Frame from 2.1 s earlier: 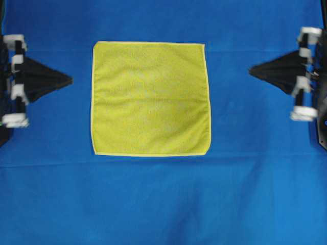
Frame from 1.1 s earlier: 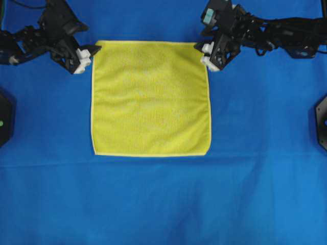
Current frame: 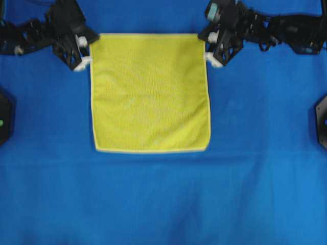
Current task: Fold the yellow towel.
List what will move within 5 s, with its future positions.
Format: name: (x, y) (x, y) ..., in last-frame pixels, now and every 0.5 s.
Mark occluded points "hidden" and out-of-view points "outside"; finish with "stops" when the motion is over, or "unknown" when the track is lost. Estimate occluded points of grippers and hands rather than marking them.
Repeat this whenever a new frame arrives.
yellow towel: (150, 93) (150, 97) (151, 117) (150, 123) (149, 125) (149, 127) (149, 126) (149, 124) (151, 114) (152, 102) (159, 91)
robot's left gripper: (92, 36) (92, 48) (93, 113) (93, 144) (95, 142) (95, 126) (95, 97) (93, 98) (93, 100) (86, 89) (93, 101)
robot's right gripper: (207, 35) (208, 44) (210, 100) (209, 131) (206, 132) (206, 114) (208, 94) (209, 93) (209, 92) (215, 73) (220, 55)

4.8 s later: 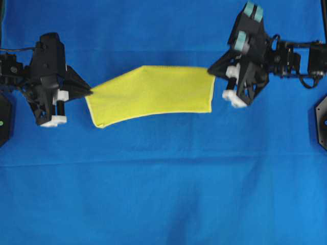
yellow towel: (152, 94) (172, 86) (182, 84) (201, 87) (217, 92) (202, 96) (191, 99) (186, 100) (179, 102) stops
robot's left gripper: (86, 90) (123, 130) (173, 146) (198, 151) (228, 157) (182, 156) (166, 157) (163, 161) (141, 154) (106, 128) (68, 95)
robot's right gripper: (216, 70) (217, 28) (195, 7) (207, 13) (241, 19) (198, 28) (183, 31) (185, 27) (194, 25) (229, 42) (251, 59)

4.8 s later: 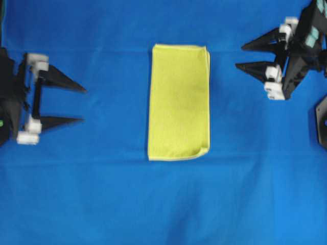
yellow towel: (179, 102) (179, 102) (179, 102) (179, 102) (179, 101) (177, 98) (177, 99) (177, 101) (177, 104) (176, 110) (176, 114)
robot's left gripper: (75, 103) (69, 95) (107, 70) (148, 48) (154, 42) (153, 44) (157, 34) (153, 30) (144, 80) (143, 128) (147, 132)
robot's right gripper: (249, 56) (250, 59) (231, 40) (211, 40) (210, 48) (209, 49) (211, 35) (211, 31) (210, 74) (207, 113) (205, 118)

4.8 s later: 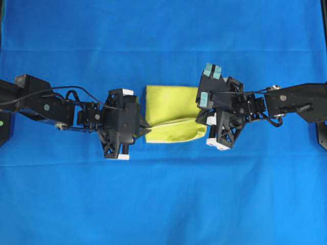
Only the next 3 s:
robot's left gripper: (145, 131) (146, 136) (117, 133) (60, 116) (36, 113) stops
robot's right gripper: (205, 117) (205, 124) (217, 116) (272, 97) (290, 105) stops

